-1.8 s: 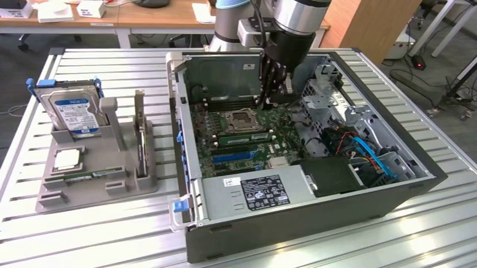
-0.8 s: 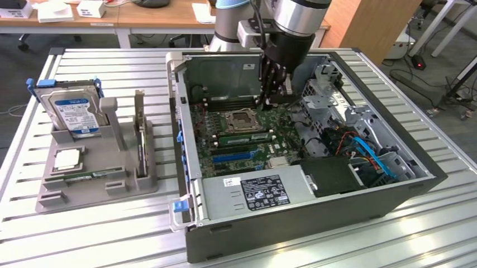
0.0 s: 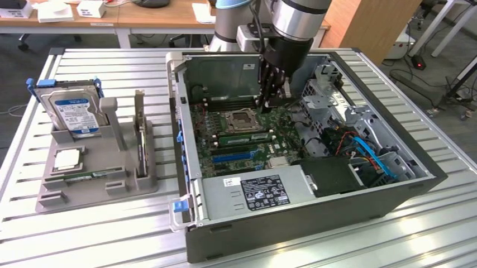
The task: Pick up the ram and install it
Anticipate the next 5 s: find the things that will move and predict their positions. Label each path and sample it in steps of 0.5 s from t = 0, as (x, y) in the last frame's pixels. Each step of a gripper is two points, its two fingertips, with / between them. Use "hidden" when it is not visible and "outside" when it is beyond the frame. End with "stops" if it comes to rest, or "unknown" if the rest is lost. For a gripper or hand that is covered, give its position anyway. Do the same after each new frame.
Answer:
gripper: (261, 121)/(262, 127) (261, 123)/(261, 128) (260, 124)/(261, 129) (260, 125)/(261, 130) (260, 126)/(260, 131) (259, 126)/(259, 131) (259, 126)/(259, 131) (259, 126)/(259, 131) (257, 126)/(257, 131) (249, 126)/(249, 131) (241, 126)/(241, 131)

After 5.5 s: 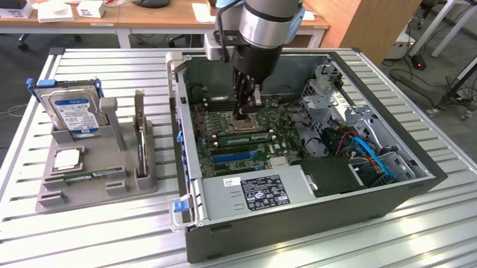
gripper: (235, 126)/(235, 131) (234, 126)/(234, 131) (230, 126)/(230, 131) (228, 126)/(229, 131) (228, 128)/(228, 133) (228, 130)/(228, 135) (228, 131)/(228, 136) (228, 132)/(228, 137) stops

